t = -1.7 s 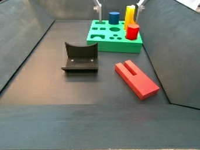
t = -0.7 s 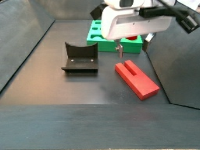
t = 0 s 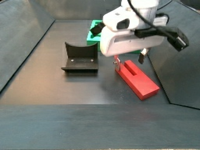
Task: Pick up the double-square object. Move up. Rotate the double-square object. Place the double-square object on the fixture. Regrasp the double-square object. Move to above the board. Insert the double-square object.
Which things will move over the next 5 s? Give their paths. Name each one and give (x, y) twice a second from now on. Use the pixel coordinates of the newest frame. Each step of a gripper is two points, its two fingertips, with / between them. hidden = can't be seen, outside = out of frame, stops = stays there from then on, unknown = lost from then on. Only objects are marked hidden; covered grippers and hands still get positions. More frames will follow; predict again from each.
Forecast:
red two-pronged block: (137, 80) (138, 80) (138, 80) (138, 79) (139, 76) (141, 70) (140, 63) (137, 59) (129, 59) (121, 58) (117, 56)
gripper: (119, 68)/(139, 63) (118, 74)/(138, 68) (124, 72)/(133, 69) (124, 72)/(133, 69) (125, 73)/(133, 70) (125, 63)/(134, 61) (123, 53)/(133, 50) (123, 50)/(134, 50) (122, 49)/(134, 51) (123, 48)/(134, 52) (124, 48)/(133, 53)

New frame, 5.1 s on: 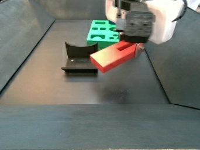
red two-pronged block: (117, 55) (115, 51) (115, 49) (115, 46) (119, 45) (123, 44) (126, 43) (128, 42) (127, 53) (125, 61) (125, 62)
gripper: (124, 47)/(133, 53) (126, 47)/(131, 53) (128, 47)/(129, 53) (130, 47)/(127, 53) (131, 48)/(125, 53) (133, 49)/(124, 52) (134, 49)/(123, 51) (134, 51)/(123, 52) (132, 62)/(121, 63) (130, 70)/(120, 71) (136, 66)/(114, 66)

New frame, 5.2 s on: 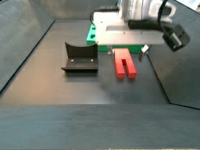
gripper: (138, 61)/(114, 62) (141, 48)/(115, 49) (140, 47)/(117, 52) (136, 45)/(121, 55) (133, 44)/(125, 56) (128, 43)/(129, 57) (124, 43)/(134, 57) (121, 44)/(138, 56) (118, 46)/(141, 54) (116, 48)/(142, 52) (116, 49)/(142, 50)

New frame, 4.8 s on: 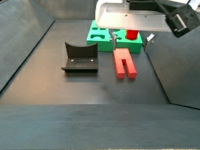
red two-pronged block: (124, 62) (124, 62) (124, 62) (124, 62) (124, 60) (127, 49) (129, 36) (128, 27) (120, 23) (111, 19) (99, 16)
gripper: (116, 49)/(142, 51) (116, 53)/(142, 53) (115, 63)/(139, 63) (114, 70)/(137, 70) (120, 68)/(130, 68) (121, 58)/(132, 59) (123, 46)/(134, 46) (125, 31)/(138, 31) (118, 27)/(130, 27) (103, 29)/(114, 29) (91, 30)/(102, 31)

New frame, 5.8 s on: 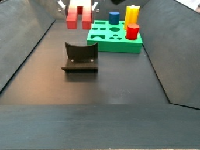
red two-pronged block: (80, 12) (80, 21) (81, 30) (81, 39) (81, 46) stops
gripper: (73, 21)/(86, 21) (73, 19)/(86, 19) (75, 34)/(87, 33) (76, 51)/(87, 51) (76, 60)/(85, 60) (68, 56)/(91, 56) (65, 41)/(90, 41) (63, 28)/(89, 27) outside outside outside

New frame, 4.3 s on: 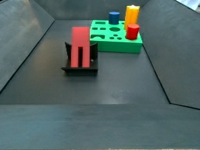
red two-pronged block: (81, 47) (81, 47) (81, 47) (81, 47) (81, 47) (81, 47) (81, 47) (80, 43) (79, 35) (77, 25) (75, 10)
gripper: outside outside outside outside outside outside (68, 19)/(92, 17) (70, 36)/(92, 35) (74, 30)/(84, 29) (70, 12)/(82, 10) outside

